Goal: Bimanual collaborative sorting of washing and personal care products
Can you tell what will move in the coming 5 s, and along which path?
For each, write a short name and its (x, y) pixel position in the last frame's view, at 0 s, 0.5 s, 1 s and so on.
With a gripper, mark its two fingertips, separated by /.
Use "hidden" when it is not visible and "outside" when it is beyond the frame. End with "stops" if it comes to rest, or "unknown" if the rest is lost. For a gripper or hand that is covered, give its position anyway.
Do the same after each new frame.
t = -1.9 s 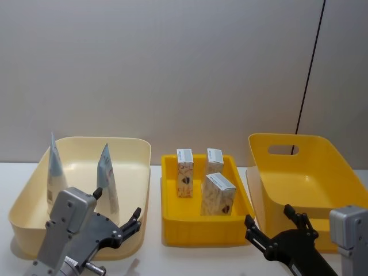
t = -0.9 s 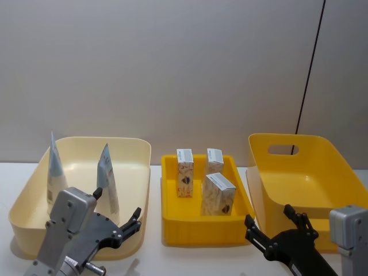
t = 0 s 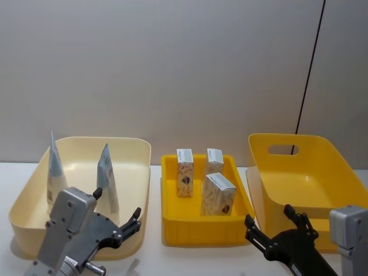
blue and white tube: (108, 186) (108, 186) (108, 186) (108, 186) (108, 186) (108, 186) (107, 186) (106, 179) (108, 156) (126, 132) (153, 134)
robot's left gripper: (102, 188)/(139, 208) (95, 185)/(133, 202) (86, 176)/(125, 188) (84, 173)/(121, 181) (86, 169)/(122, 176) (91, 167)/(122, 173) (100, 168)/(114, 171) (102, 165)/(111, 167) (103, 137)/(111, 140) (121, 113)/(128, 116) (158, 111)/(165, 115)

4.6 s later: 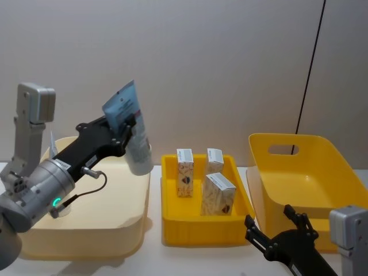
blue and white tube: (131, 128) (159, 135) (187, 143) (200, 146) (203, 148) (203, 148) (204, 148) (204, 148) (202, 148) (220, 147) (266, 141)
robot's left gripper: (125, 111)/(133, 114) (167, 113)/(174, 117) (192, 123)/(199, 127) (199, 126)/(206, 130) (201, 127)/(208, 132) (202, 127)/(209, 132) (202, 127)/(209, 132) (202, 127)/(209, 132) (201, 125)/(212, 133) (195, 121)/(220, 138) (193, 120)/(221, 139)
robot's right gripper: (247, 220)/(285, 209) (247, 220)/(285, 209) (247, 220)/(285, 209) (236, 212)/(273, 199) (216, 201)/(254, 187) (197, 194)/(236, 179) (187, 183)/(227, 168) (189, 173)/(220, 163) (190, 170)/(216, 162) (210, 168)/(232, 162) (257, 159)/(279, 154)

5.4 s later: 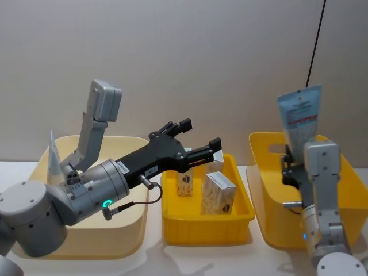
blue and white tube: (302, 136) (324, 143) (322, 160) (321, 176) (320, 186) stops
robot's left gripper: (193, 120)/(221, 139) (193, 120)/(221, 139) (193, 120)/(221, 139) (193, 120)/(221, 139) (193, 120)/(221, 139) (193, 120)/(221, 139) (180, 133)/(210, 152) (152, 156)/(184, 175) (123, 176)/(158, 195) (103, 188)/(140, 207) (102, 188)/(139, 208)
robot's right gripper: (289, 150)/(312, 147) (310, 155)/(333, 154) (311, 160)/(344, 159) (308, 161)/(350, 161) (307, 160)/(349, 160) (296, 151)/(338, 152) (288, 147)/(329, 147) (275, 170)/(315, 166) (253, 209)/(291, 200) (247, 220)/(285, 209) (243, 220)/(281, 209)

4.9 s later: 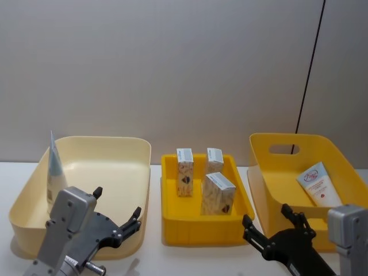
small patterned carton: (218, 198) (218, 198) (218, 198) (218, 198) (218, 198) (218, 198) (218, 198) (218, 198) (217, 196) (220, 186) (223, 177)
robot's right gripper: (245, 221)/(283, 209) (235, 215)/(271, 202) (226, 204)/(260, 191) (214, 198)/(247, 186) (206, 195)/(239, 183) (210, 191)/(244, 180) (208, 191)/(241, 181) (201, 191)/(234, 181) (205, 188)/(226, 182) (210, 185)/(224, 181) (217, 165)/(232, 162)

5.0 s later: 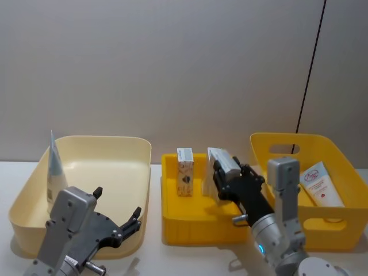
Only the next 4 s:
small patterned carton: (223, 177) (258, 147) (293, 117) (302, 127) (304, 146) (307, 166) (296, 190) (285, 197) (283, 197)
robot's right gripper: (217, 165)/(232, 162) (239, 132)/(254, 130) (295, 102)/(312, 102) (320, 104)/(338, 105) (319, 121)/(337, 121) (305, 147)/(323, 147) (290, 165)/(313, 163) (280, 171)/(317, 167) (281, 162)/(319, 159)

